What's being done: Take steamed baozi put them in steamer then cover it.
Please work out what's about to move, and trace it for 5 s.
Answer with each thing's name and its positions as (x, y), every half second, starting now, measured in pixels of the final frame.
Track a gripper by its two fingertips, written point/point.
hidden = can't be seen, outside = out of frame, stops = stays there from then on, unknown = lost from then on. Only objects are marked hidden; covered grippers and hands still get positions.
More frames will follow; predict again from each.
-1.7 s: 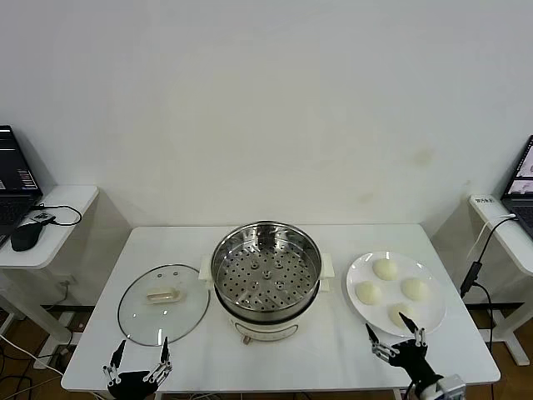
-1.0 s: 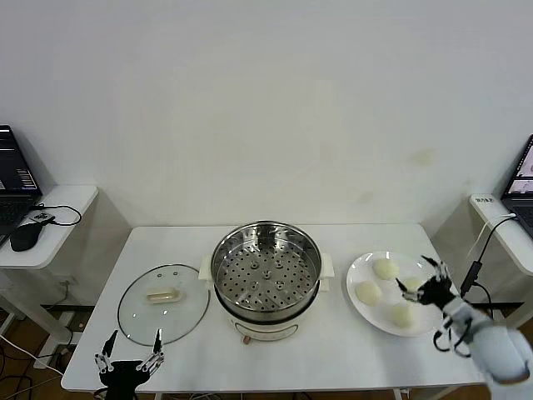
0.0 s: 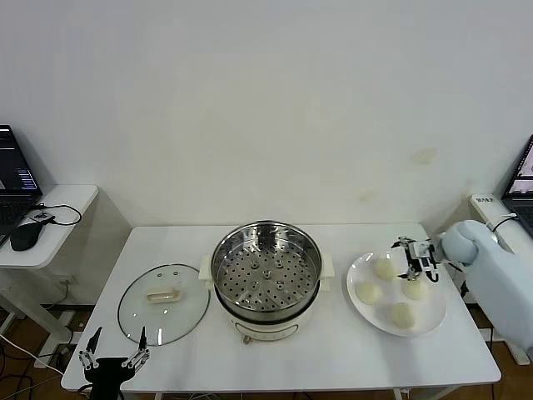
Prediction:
white baozi: (385, 269) (385, 269) (386, 268) (361, 246) (337, 223) (313, 201) (266, 233) (265, 244) stops
robot's left gripper: (100, 328)/(142, 327) (98, 326)/(140, 325) (95, 326)/(138, 325) (97, 325)/(140, 325) (102, 321)/(145, 321) (98, 321)/(142, 320) (99, 320)/(142, 319) (99, 318)/(143, 317) (98, 317)/(141, 316) (98, 313)/(142, 313) (98, 307)/(142, 308)
robot's right gripper: (391, 252)/(397, 279) (385, 257)/(393, 282) (384, 261)/(390, 281) (385, 254)/(391, 272) (367, 212)/(374, 232) (296, 196)/(307, 216) (259, 230)/(276, 244) (256, 242)/(276, 251) (251, 241)/(277, 251) (263, 217)/(289, 236) (331, 214)/(348, 243)

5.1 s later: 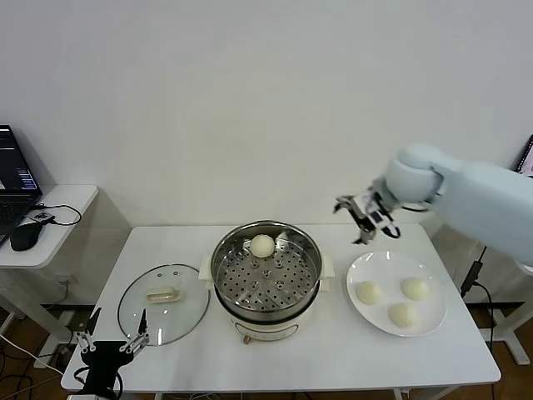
white baozi: (368, 292) (368, 292) (368, 292) (368, 292) (361, 281) (344, 251) (327, 222) (263, 244) (236, 267) stops
robot's left gripper: (99, 308)/(142, 309) (97, 310)/(141, 311) (97, 311)/(141, 312) (97, 310)/(141, 311) (96, 309)/(140, 311) (97, 307)/(141, 308) (96, 303)/(140, 304) (91, 300)/(135, 301) (88, 299)/(132, 300) (89, 299)/(133, 299) (93, 296)/(137, 297)
robot's right gripper: (344, 220)/(360, 250) (376, 263)/(387, 293) (376, 280)/(386, 309) (367, 280)/(375, 307) (366, 285)/(370, 301) (368, 253)/(372, 270) (319, 217)/(322, 235) (260, 241)/(263, 260) (235, 262)/(237, 280) (238, 247)/(242, 277) (296, 229)/(306, 260)

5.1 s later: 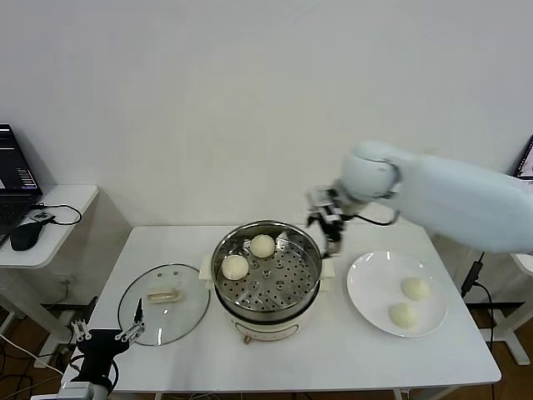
white baozi: (403, 315) (403, 315) (403, 315) (404, 315) (405, 314) (404, 298) (377, 240) (301, 225) (280, 260) (266, 284) (264, 288)
robot's left gripper: (94, 297)/(138, 298) (96, 299)/(140, 301) (96, 301)/(140, 303) (93, 302)/(137, 303) (94, 302)/(138, 303) (94, 299)/(138, 300) (92, 295)/(137, 297) (86, 295)/(132, 296) (82, 295)/(128, 295) stops
robot's right gripper: (314, 231)/(326, 262) (386, 265)/(399, 296) (407, 295)/(421, 327) (406, 303)/(417, 333) (404, 306)/(411, 328) (404, 291)/(410, 311) (376, 232)/(381, 252) (301, 216)/(310, 238) (264, 259)/(279, 277) (260, 279)/(279, 293) (255, 275)/(281, 294)

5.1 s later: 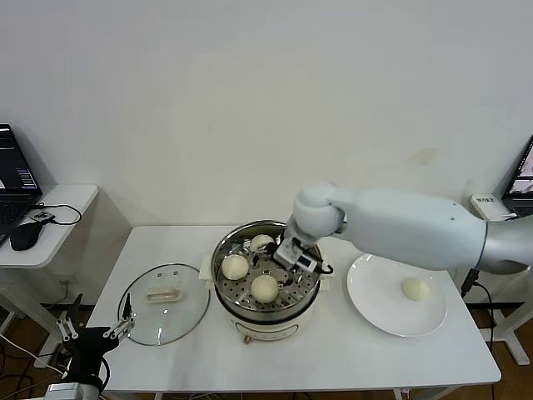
white baozi: (415, 288) (415, 288) (415, 288) (415, 288) (415, 288) (414, 288) (416, 276) (388, 230) (352, 241) (317, 253) (288, 262)
robot's right gripper: (256, 269)/(283, 290) (302, 224)/(321, 253) (380, 236)/(391, 266) (416, 267)/(424, 296) (415, 276)/(421, 304) (415, 279)/(418, 301) (415, 272)/(418, 289) (392, 226)/(394, 245) (326, 218)/(330, 240) (295, 248)/(300, 269) (289, 254)/(293, 273)

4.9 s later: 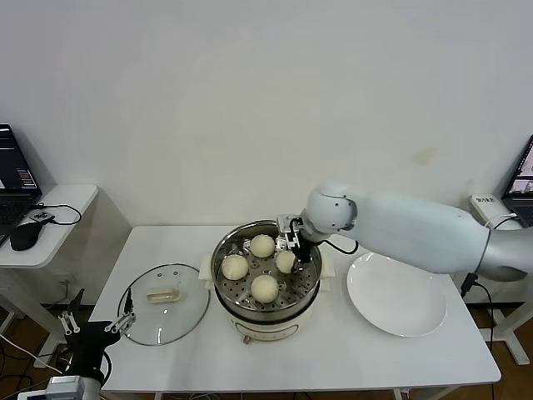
robot's left gripper: (82, 289)/(128, 288) (81, 288)/(128, 288) (79, 287)/(125, 286) (79, 290)/(124, 289) (72, 287)/(111, 299) (113, 298)/(128, 317) (137, 291)/(146, 311) (150, 281)/(156, 300) (153, 270)/(158, 290) (156, 264)/(161, 283) (158, 268)/(162, 282)
robot's right gripper: (289, 254)/(293, 274) (287, 246)/(292, 273) (283, 223)/(283, 255) (295, 203)/(277, 233) (368, 215)/(337, 232) (432, 248)/(396, 257) (441, 268)/(405, 274) (448, 277)/(410, 282) (452, 285)/(414, 289) (450, 290)/(413, 294) (448, 293)/(411, 297)

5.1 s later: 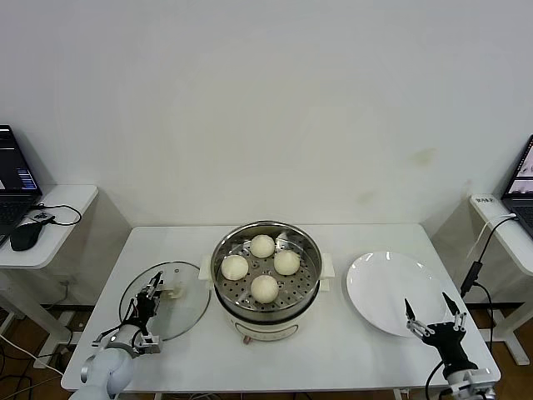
glass lid with cream handle: (165, 301) (160, 300) (138, 293) (137, 281) (165, 270) (206, 262) (242, 260) (263, 263) stops
robot's left gripper: (159, 270)/(162, 281) (159, 275)/(160, 277) (140, 265)/(141, 267) (108, 253)/(109, 255) (147, 237)/(149, 239) (189, 228)/(190, 230) (232, 225)/(232, 227) (258, 228)/(259, 231) (263, 233)/(264, 235) (261, 230)/(262, 236) (248, 234)/(255, 257)
robot's right gripper: (447, 294)/(410, 298) (443, 296)/(407, 300) (439, 292)/(403, 298) (428, 294)/(393, 301) (418, 301)/(384, 309) (408, 308)/(374, 317) (407, 313)/(374, 323) (410, 316)/(377, 326) (408, 318)/(375, 327) (406, 319)/(373, 329) (403, 320)/(371, 331)

